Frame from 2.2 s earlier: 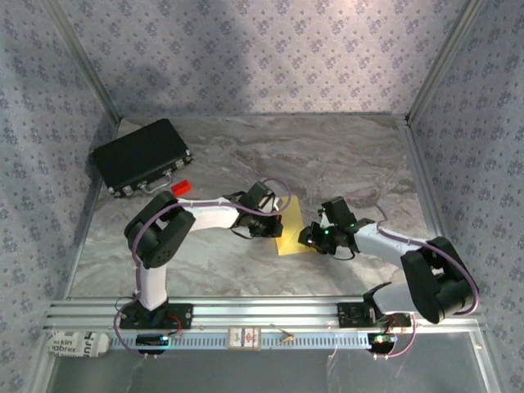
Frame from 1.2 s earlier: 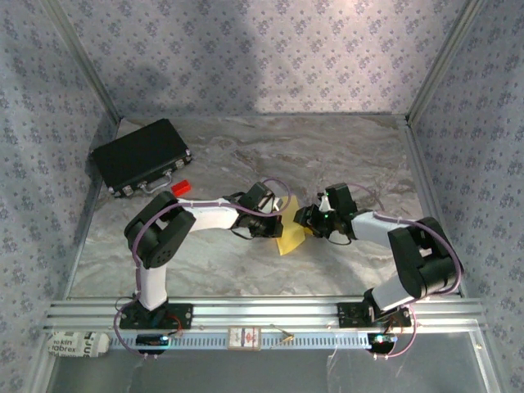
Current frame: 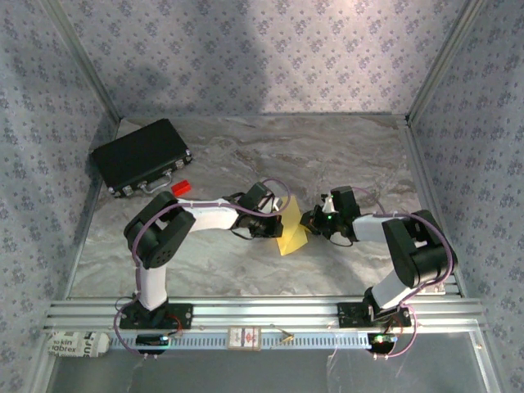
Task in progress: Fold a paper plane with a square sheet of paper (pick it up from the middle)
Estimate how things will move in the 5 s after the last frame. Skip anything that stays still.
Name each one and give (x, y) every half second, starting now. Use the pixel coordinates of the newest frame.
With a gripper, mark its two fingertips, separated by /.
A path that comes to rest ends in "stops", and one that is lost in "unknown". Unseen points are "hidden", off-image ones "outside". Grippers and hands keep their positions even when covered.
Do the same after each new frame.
yellow paper sheet: (290, 226) (299, 221) (308, 216) (317, 210) (316, 217) (292, 223) (284, 222) stops
robot's left gripper: (281, 235)/(281, 235) (278, 228)/(282, 228) (260, 219)/(265, 219) (249, 218)/(256, 217) (230, 214)/(238, 211) (209, 216)/(218, 212) (222, 225)/(231, 221) (251, 223)/(259, 219) (261, 226)/(269, 222) (267, 226)/(274, 222) (269, 225)/(275, 222)
robot's right gripper: (299, 222)/(300, 223) (300, 220)/(300, 220) (312, 209)/(312, 209) (323, 205)/(323, 206) (324, 209)/(325, 209) (278, 218)/(281, 217) (296, 213)/(300, 214) (293, 222)/(294, 222) stops

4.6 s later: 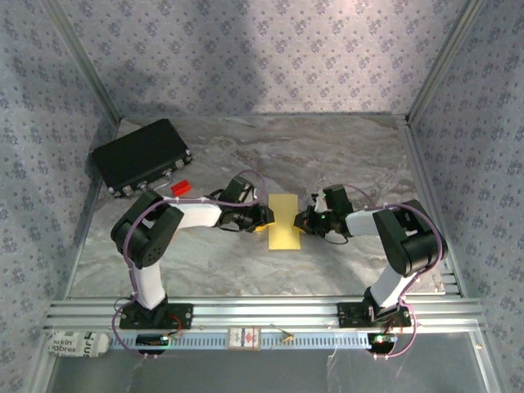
robot's right gripper: (293, 225)/(293, 225) (293, 225)/(293, 225) (293, 225)/(293, 225) (293, 225)/(293, 225) (293, 225)/(293, 225) (293, 225)/(293, 225) (293, 225)/(293, 225) (293, 225)/(294, 225) (284, 221)/(294, 223) (259, 250)/(271, 238) (263, 255)/(273, 241)

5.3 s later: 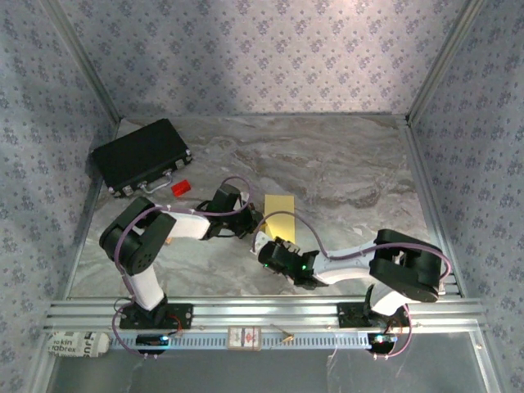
yellow paper sheet: (280, 223) (280, 223) (279, 221) (276, 221) (272, 231) stops
robot's left gripper: (266, 223)/(266, 223) (265, 223)/(266, 223) (264, 222)/(266, 220) (243, 216)/(252, 209) (243, 218)/(250, 213) (263, 211)/(265, 209) (268, 222)/(270, 221) stops
robot's right gripper: (268, 250)/(274, 242) (271, 244)/(273, 242) (272, 242)/(273, 242) (270, 240)/(270, 240) (264, 251)/(264, 251) (262, 256)/(262, 256) (263, 257)/(263, 257) (268, 251)/(268, 251) (274, 247)/(274, 247) stops

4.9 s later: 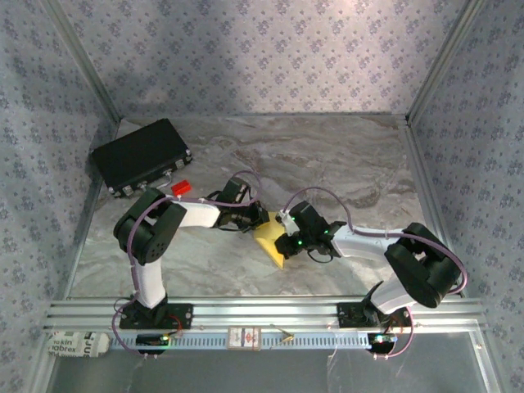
robot's left gripper: (268, 223)/(269, 222) (268, 223)/(269, 222) (268, 223)/(269, 222) (268, 223)/(269, 222) (268, 223)/(269, 222) (268, 223)/(269, 222) (268, 223)/(270, 221) (262, 212)/(266, 209) (267, 230)/(267, 230) (269, 240)/(269, 240) (268, 243)/(268, 243)

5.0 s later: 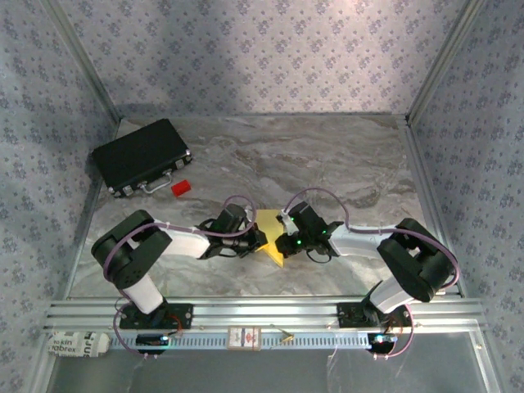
robot's right gripper: (278, 245)/(278, 245) (277, 246)/(280, 244) (274, 243)/(277, 242) (264, 254)/(264, 254) (268, 260)/(268, 260) (268, 256)/(269, 256) (268, 257)/(270, 257) (275, 265)/(277, 265) (275, 258)/(276, 258) stops

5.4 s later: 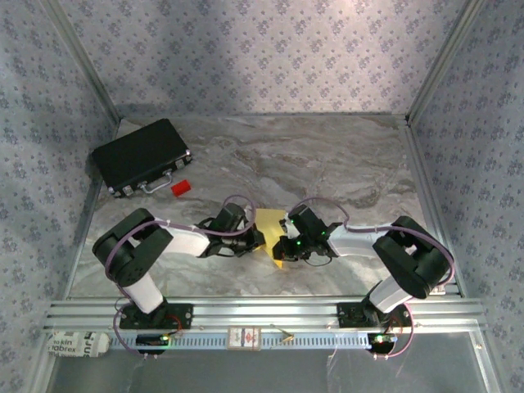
robot's left gripper: (264, 242)/(264, 242) (251, 231)/(251, 231) (257, 229)/(257, 229) (261, 235)/(261, 235) (261, 235)/(261, 235) (262, 235)/(262, 235) (262, 235)/(262, 235) (260, 235)/(261, 235) (249, 229)/(254, 224) (249, 230)/(256, 225) (253, 232)/(259, 227)
robot's right gripper: (274, 257)/(274, 257) (275, 256)/(275, 256) (277, 256)/(277, 256) (278, 255)/(278, 255) (266, 249)/(267, 249) (273, 255)/(274, 255) (279, 254)/(279, 254) (283, 241)/(289, 242) (281, 240)/(285, 241) (283, 238)/(285, 238) (284, 236)/(285, 237)

